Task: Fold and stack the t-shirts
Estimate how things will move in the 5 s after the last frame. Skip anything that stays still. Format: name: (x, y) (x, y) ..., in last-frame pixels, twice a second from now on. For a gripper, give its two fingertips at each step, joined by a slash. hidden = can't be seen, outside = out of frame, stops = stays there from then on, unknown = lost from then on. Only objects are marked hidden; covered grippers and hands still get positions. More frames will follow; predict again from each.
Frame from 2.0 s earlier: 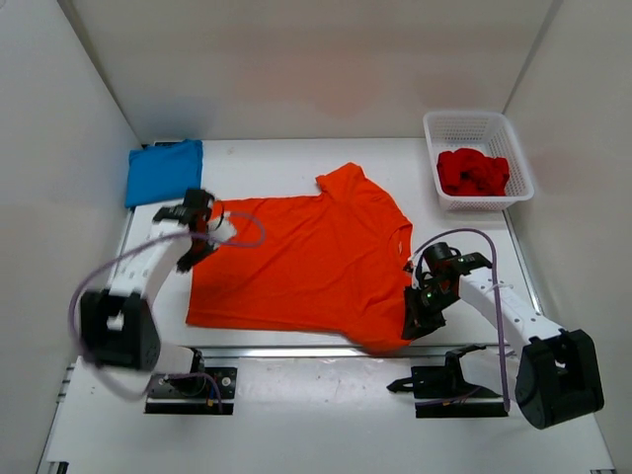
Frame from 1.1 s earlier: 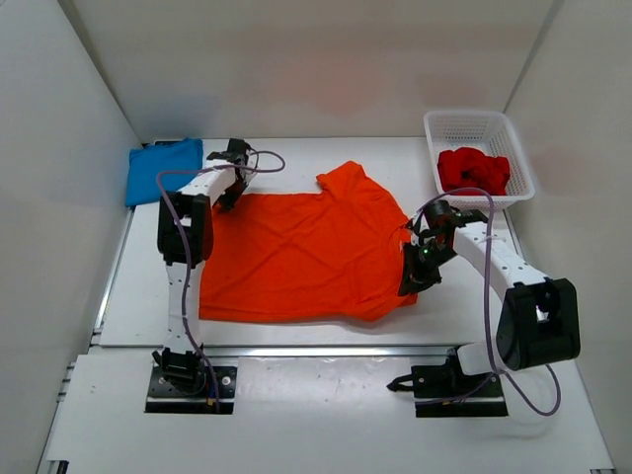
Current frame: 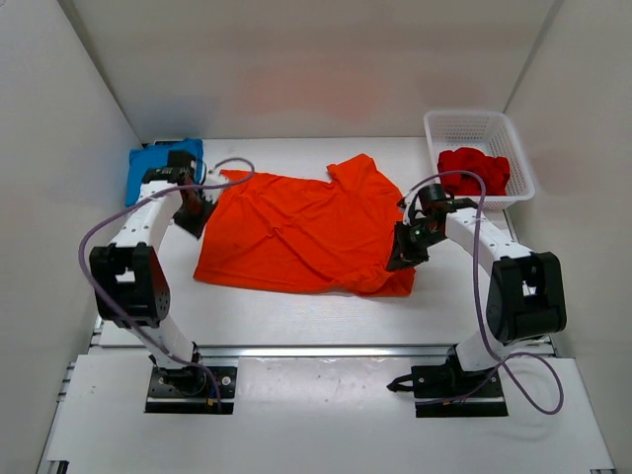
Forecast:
left gripper: (194, 236)/(199, 238) (204, 269)/(209, 271) (192, 260)/(210, 270) (195, 268)/(207, 273) (198, 269)/(201, 270) (190, 247)/(194, 248) (196, 228)/(201, 228) (190, 239)/(195, 239) (184, 282)/(188, 282) (180, 278)/(184, 278) (187, 260)/(191, 260)
right gripper: (386, 269)/(390, 271) (381, 273)/(385, 275) (380, 276)/(384, 278) (382, 276)/(386, 277) (384, 271)/(388, 272) (393, 232)/(397, 234) (386, 220)/(390, 222) (392, 252)/(397, 254) (396, 295)/(400, 298) (385, 256)/(390, 258) (380, 232)/(384, 234)

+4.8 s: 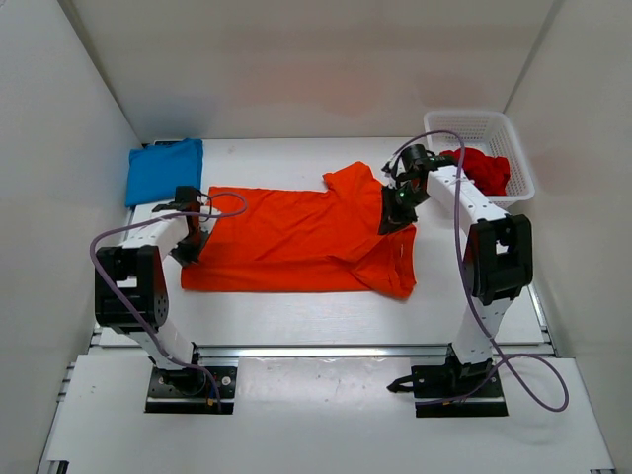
left gripper: (184, 265)/(188, 265) (193, 249)/(198, 249) (184, 264)/(202, 267) (176, 279)/(204, 284) (181, 281)/(204, 286) (186, 284)/(203, 287) (191, 286)/(202, 288) (192, 289)/(196, 289) (188, 292)/(191, 292) stops
right gripper: (378, 233)/(382, 235) (383, 231)/(387, 232) (385, 265)/(397, 264) (386, 296)/(407, 295) (392, 294)/(409, 296) (397, 292)/(410, 297) (403, 289)/(412, 298) (410, 287)/(413, 290) (414, 281)/(423, 287) (404, 282)/(418, 286) (403, 283)/(413, 284)

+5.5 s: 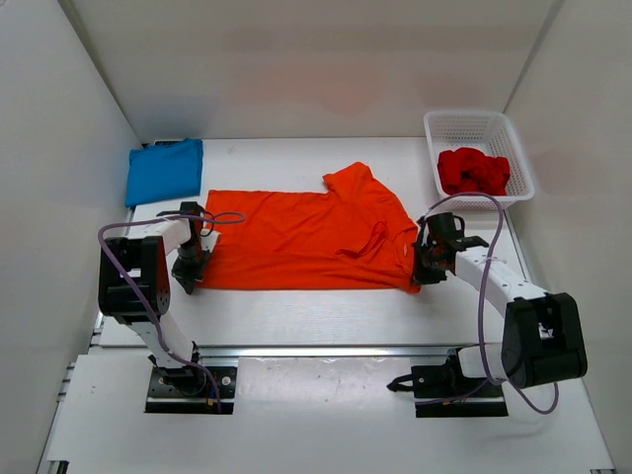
left gripper: (188, 293)/(191, 293) (189, 293)/(192, 293) (189, 293)/(192, 293) (189, 293)/(192, 293) (189, 293)/(192, 293) (189, 293)/(192, 293) (189, 294)/(192, 294) (172, 276)/(195, 292) (173, 280)/(203, 291) (182, 290)/(209, 292) (203, 296)/(209, 295)
right gripper: (413, 282)/(418, 284) (421, 285)/(430, 287) (413, 291)/(426, 292) (409, 294)/(422, 296) (412, 291)/(420, 293) (420, 290)/(424, 292) (427, 290)/(440, 292) (425, 261)/(442, 263) (416, 268)/(435, 275) (410, 285)/(427, 296) (416, 295)/(419, 298)

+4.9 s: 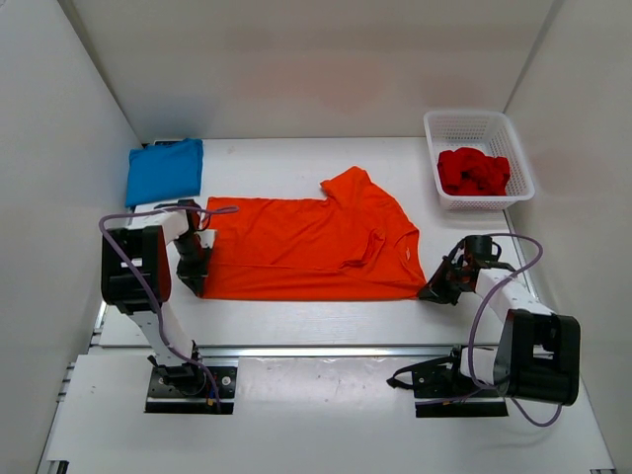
left gripper: (197, 296)/(201, 296) (242, 292)/(258, 288) (286, 289)/(314, 280) (331, 285)/(370, 272) (351, 285)/(388, 270) (347, 277)/(358, 273) (335, 268)/(342, 267) (331, 258)/(350, 240) (274, 226)/(302, 213) (208, 197)/(238, 201) (200, 202)/(232, 203)
right gripper: (417, 295)/(420, 298) (412, 293)/(415, 296) (407, 291)/(411, 294) (402, 288)/(406, 291) (403, 298)/(407, 301) (401, 298)/(405, 301) (401, 298)/(405, 301) (403, 287)/(407, 290) (384, 229)/(394, 232) (358, 172)/(375, 175) (351, 177)/(372, 180)

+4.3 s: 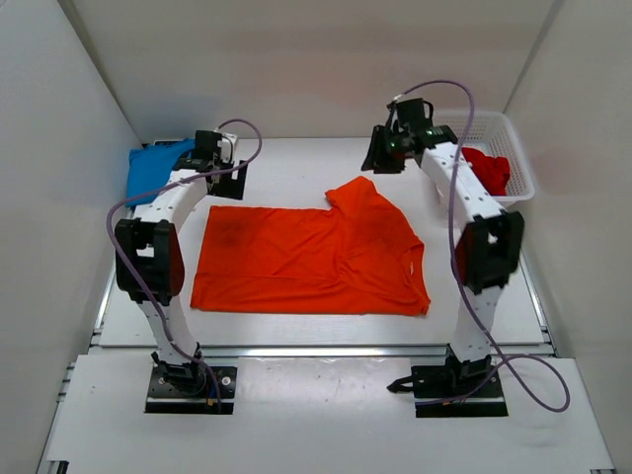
orange t-shirt: (314, 258) (314, 258) (314, 258) (314, 258) (315, 260) (310, 263) (310, 267) (312, 272) (314, 274) (312, 268) (311, 263)
left gripper: (211, 196)/(241, 199) (203, 200)/(234, 202) (195, 204)/(228, 205) (213, 205)/(221, 205) (211, 216)/(216, 216) (215, 211)/(219, 211) (215, 225)/(219, 225) (212, 252)/(216, 252) (211, 265)/(215, 265) (212, 255)/(216, 255) (214, 245)/(218, 245)
right gripper: (361, 170)/(376, 173) (354, 175)/(373, 178) (347, 179)/(370, 183) (353, 181)/(361, 183) (366, 185)/(371, 186) (390, 214)/(394, 215) (397, 238)/(401, 241) (392, 258)/(396, 261) (389, 262)/(393, 266) (390, 241)/(393, 244) (391, 219)/(394, 223)

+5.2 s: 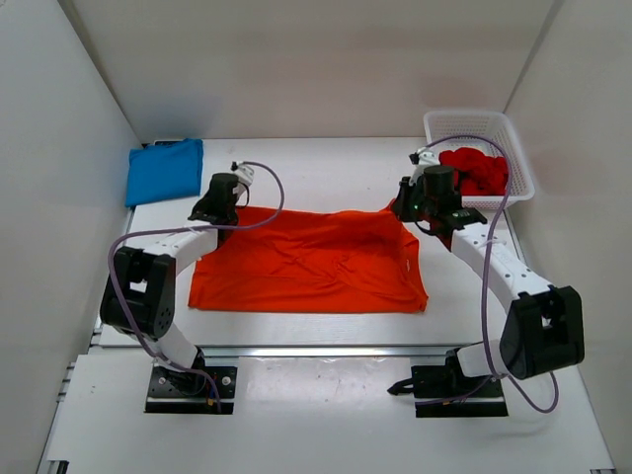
orange t-shirt: (310, 261) (312, 268) (314, 275) stops
left gripper: (214, 240)/(218, 240) (211, 260)/(215, 260) (208, 281)/(211, 281) (194, 275)/(214, 282) (196, 278)/(210, 284) (201, 281)/(205, 281) (202, 277)/(206, 277) stops
right gripper: (391, 208)/(394, 212) (391, 245)/(394, 249) (390, 281)/(394, 285) (380, 272)/(393, 278) (358, 253)/(374, 256) (344, 265)/(362, 262) (345, 283)/(360, 280) (348, 297)/(359, 295) (373, 256)/(385, 262) (365, 278)/(378, 278) (383, 278)/(396, 283)

